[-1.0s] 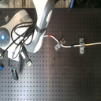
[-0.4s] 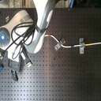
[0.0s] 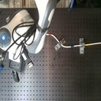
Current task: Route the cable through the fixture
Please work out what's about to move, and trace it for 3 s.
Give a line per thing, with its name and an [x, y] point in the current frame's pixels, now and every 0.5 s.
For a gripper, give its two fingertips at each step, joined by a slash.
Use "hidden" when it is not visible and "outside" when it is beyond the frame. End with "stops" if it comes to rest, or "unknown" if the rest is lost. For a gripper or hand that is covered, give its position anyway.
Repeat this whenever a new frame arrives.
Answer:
robot's right gripper: [25, 44]/[25, 43] [24, 41]/[24, 40] [26, 40]/[26, 39] [26, 41]/[26, 40] [26, 41]/[26, 40] [26, 40]/[26, 39] [26, 39]/[27, 39]

